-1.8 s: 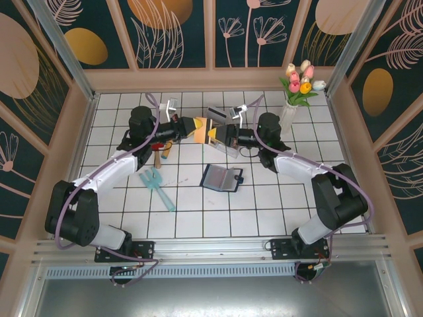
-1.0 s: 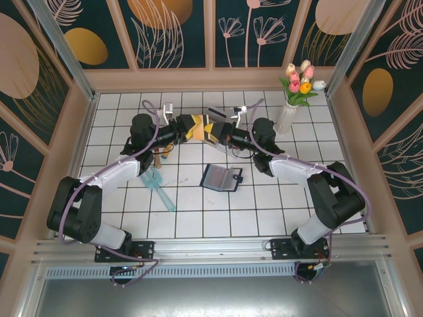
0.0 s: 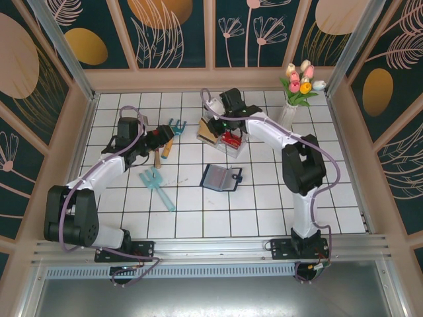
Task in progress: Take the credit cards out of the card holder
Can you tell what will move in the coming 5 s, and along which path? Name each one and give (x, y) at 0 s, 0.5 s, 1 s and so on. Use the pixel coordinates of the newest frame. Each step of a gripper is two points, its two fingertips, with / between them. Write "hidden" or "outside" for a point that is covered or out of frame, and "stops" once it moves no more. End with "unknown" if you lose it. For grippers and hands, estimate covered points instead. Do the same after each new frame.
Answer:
robot's left gripper: (156, 144)/(171, 133) (157, 148)/(172, 137) (161, 151)/(175, 141) (163, 153)/(177, 143) (164, 153)/(178, 143) (164, 153)/(178, 143) (164, 154)/(178, 144) (164, 154)/(178, 144) (164, 155)/(178, 144) (166, 156)/(180, 147) (176, 160)/(187, 152)
robot's right gripper: (209, 127)/(209, 127) (211, 130)/(211, 130) (211, 133)/(211, 133) (208, 135)/(209, 135) (207, 134)/(209, 131) (207, 131)/(211, 127) (210, 129)/(211, 128) (210, 130)/(211, 129) (209, 129)/(211, 127) (207, 126)/(214, 123) (218, 171)/(225, 173)

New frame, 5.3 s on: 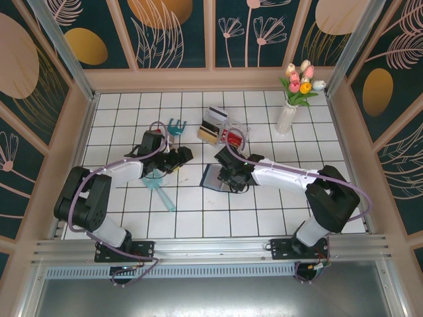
dark blue card holder: (221, 179) (223, 179) (223, 179) (224, 179) (224, 180) (222, 179) (217, 179) (212, 178) stops
robot's left gripper: (182, 164)/(193, 157) (198, 169)/(204, 166) (204, 172)/(209, 170) (210, 179)/(214, 177) (209, 180)/(214, 179) (213, 179)/(216, 178) (208, 176)/(209, 175) (204, 177)/(209, 176) (211, 174)/(215, 173) (212, 171)/(216, 170) (200, 168)/(206, 166)
robot's right gripper: (224, 177)/(230, 181) (229, 174)/(234, 177) (224, 172)/(230, 174) (227, 175)/(233, 177) (226, 176)/(231, 178) (224, 176)/(229, 178) (221, 172)/(225, 175) (221, 177)/(225, 179) (220, 174)/(225, 177) (224, 168)/(229, 171) (218, 166)/(220, 167)

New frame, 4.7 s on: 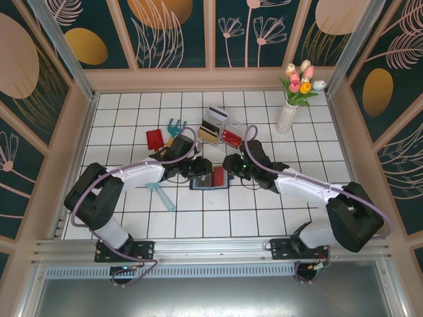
robot's left gripper: (208, 171)/(212, 170) (198, 165)/(204, 163) (209, 172)/(213, 171) (212, 174)/(215, 172) (209, 176)/(213, 174) (209, 176)/(213, 175) (209, 176)/(213, 175) (209, 176)/(213, 175) (209, 177)/(212, 175) (209, 178)/(210, 178) (208, 177)/(208, 177)
robot's right gripper: (225, 163)/(229, 165) (218, 172)/(219, 173) (221, 175)/(223, 176) stops

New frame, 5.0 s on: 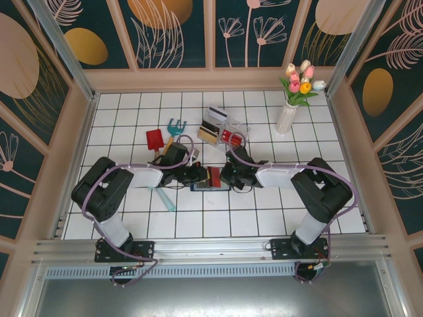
red credit card: (213, 177) (213, 177) (210, 177) (203, 173) (200, 160) (207, 140) (211, 134) (221, 130) (232, 127) (233, 130) (231, 136)
robot's left gripper: (208, 177)/(208, 177) (207, 178)/(210, 177) (208, 178)/(208, 178) (200, 176)/(200, 176) (195, 164)/(195, 163) (204, 143)/(204, 143) (208, 137)/(208, 136) (199, 139)/(207, 132) (173, 146)/(191, 139) (162, 158)/(180, 150) (163, 159)/(181, 151)
robot's right gripper: (222, 178)/(223, 178) (221, 177)/(222, 178) (221, 177)/(222, 178) (225, 176)/(227, 177) (218, 158)/(225, 161) (219, 139)/(226, 145) (216, 135)/(217, 138) (221, 136)/(221, 136) (238, 127)/(239, 127) (234, 127)/(235, 127) (234, 139)/(234, 139)

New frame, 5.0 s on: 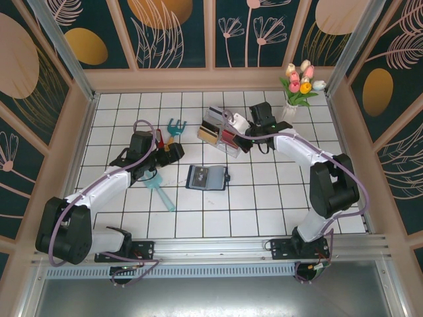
robot's left gripper: (163, 159)/(181, 151) (164, 161)/(181, 153) (165, 162)/(182, 154) (166, 162)/(184, 155) (167, 162)/(184, 156) (169, 167)/(185, 160) (175, 171)/(188, 165) (185, 172)/(192, 168) (189, 170)/(194, 168) stops
robot's right gripper: (234, 139)/(234, 139) (233, 137)/(233, 137) (234, 136)/(234, 136) (233, 138)/(235, 134) (232, 128)/(237, 123) (221, 144)/(231, 142) (209, 168)/(216, 171) (207, 178)/(209, 179) stops

